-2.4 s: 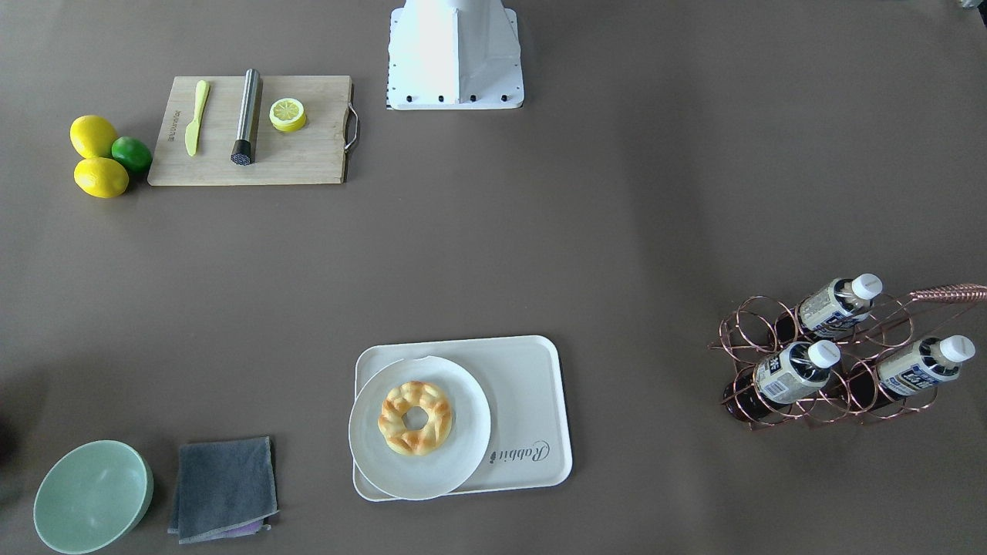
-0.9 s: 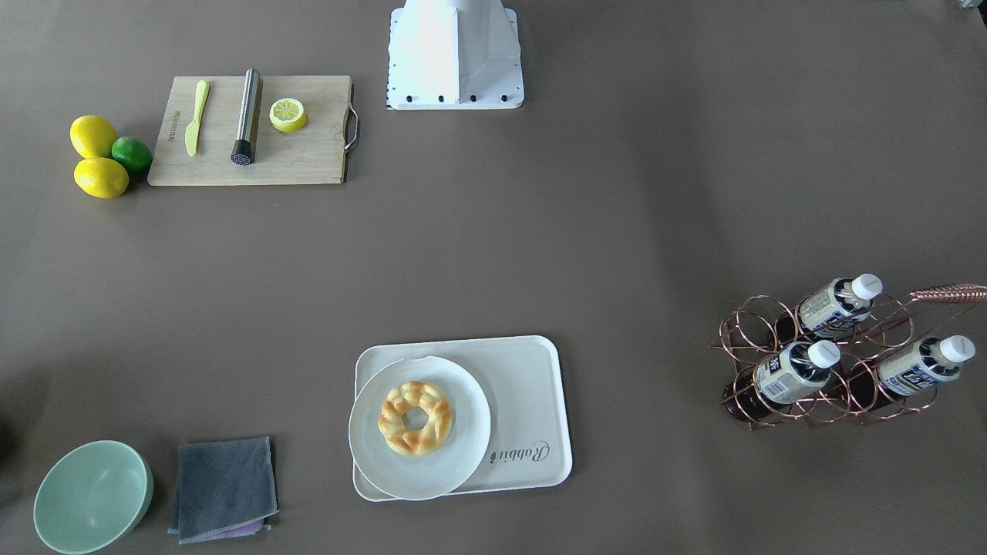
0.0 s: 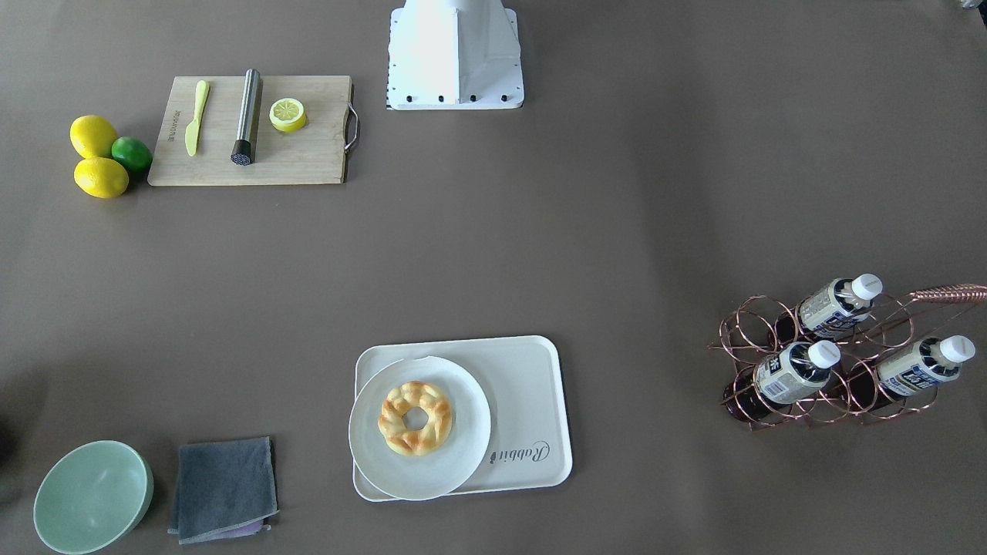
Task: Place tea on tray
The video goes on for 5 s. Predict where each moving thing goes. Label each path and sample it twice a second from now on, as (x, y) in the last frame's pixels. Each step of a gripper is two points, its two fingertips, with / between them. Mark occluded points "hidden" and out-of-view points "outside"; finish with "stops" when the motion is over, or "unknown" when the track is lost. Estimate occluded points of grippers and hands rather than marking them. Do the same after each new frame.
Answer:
robot's left gripper: outside outside outside outside outside outside outside/(959, 157) (937, 229)/(869, 229) (919, 266)/(853, 264) (909, 285)/(848, 283) (902, 287)/(846, 286)

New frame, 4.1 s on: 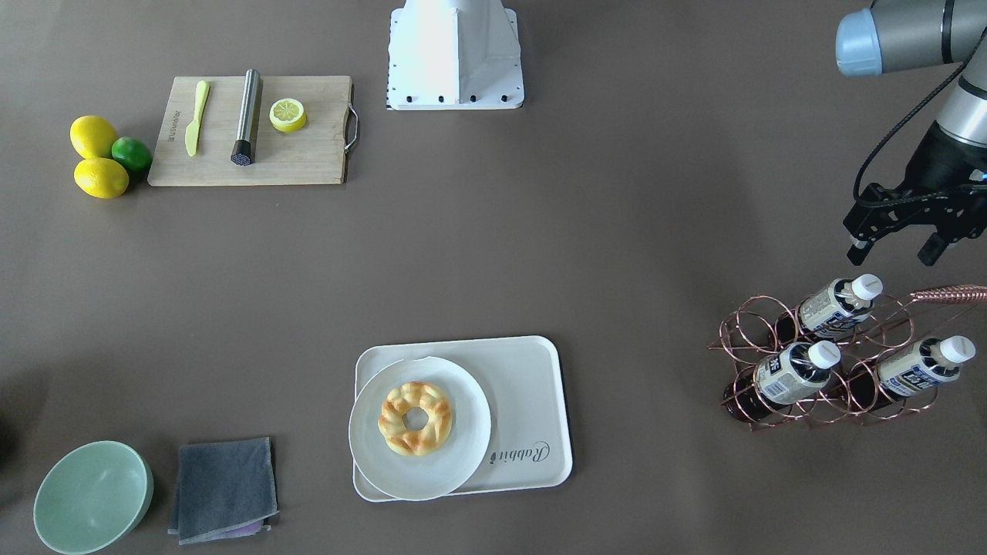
tea bottle with white cap: (824, 311) (824, 311) (824, 311) (831, 306) (853, 291) (874, 276) (873, 257) (839, 233) (704, 221) (547, 213) (457, 209)
robot's left gripper: (917, 273)/(851, 271) (907, 286)/(848, 284) (899, 289)/(847, 287) (884, 293)/(856, 292) (881, 292)/(857, 291) (910, 269)/(884, 268) (964, 214)/(933, 214) (822, 171)/(791, 167) (586, 180)/(559, 175) (491, 172)/(467, 168) (470, 178)/(448, 173)

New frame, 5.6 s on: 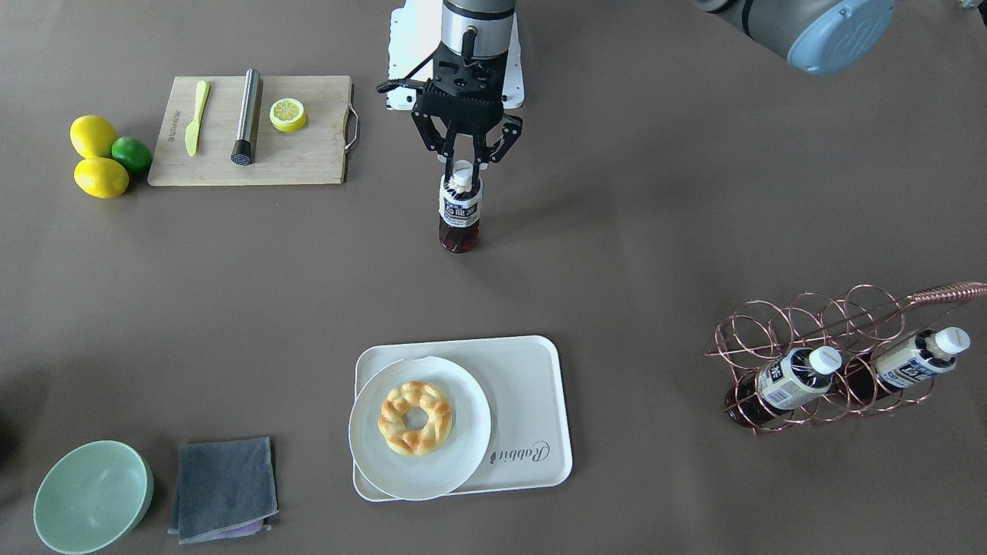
robot's left gripper: (474, 180)/(452, 176) (478, 179)/(441, 171) (500, 170)/(442, 157) (604, 200)/(541, 183) (647, 215)/(583, 198) (657, 215)/(593, 199) (663, 214)/(599, 197) stops
robot's right gripper: outside outside outside (249, 240)/(182, 240) (433, 201)/(368, 201) (465, 197)/(402, 196) (468, 190)/(419, 189) (465, 183)/(443, 183) stops

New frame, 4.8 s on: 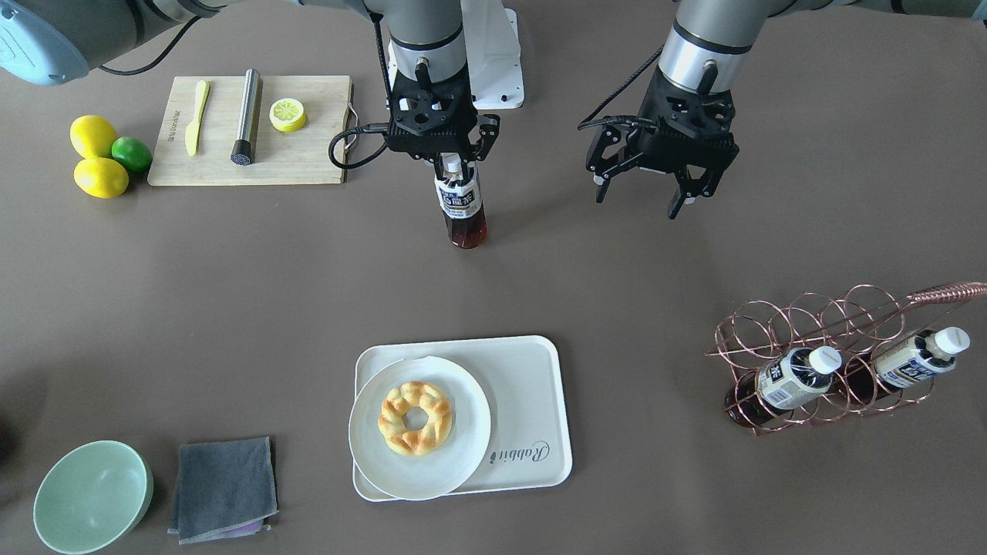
tea bottle with white cap: (460, 204) (453, 227) (452, 255) (488, 317) (524, 379) (534, 394) stops
robot's left gripper: (667, 214)/(602, 199) (670, 206)/(605, 190) (739, 159)/(675, 144) (878, 139)/(809, 125) (907, 134)/(836, 120) (908, 133)/(837, 119) (910, 131)/(840, 117) (910, 129)/(840, 115) (962, 117)/(890, 104) outside outside
robot's right gripper: (466, 179)/(443, 179) (456, 205)/(431, 204) (487, 322)/(459, 320) (515, 397)/(486, 393) (545, 396)/(517, 392) (549, 391)/(521, 388) (550, 390)/(521, 386) (579, 380)/(499, 371) (438, 348)/(344, 347) (63, 311)/outside outside

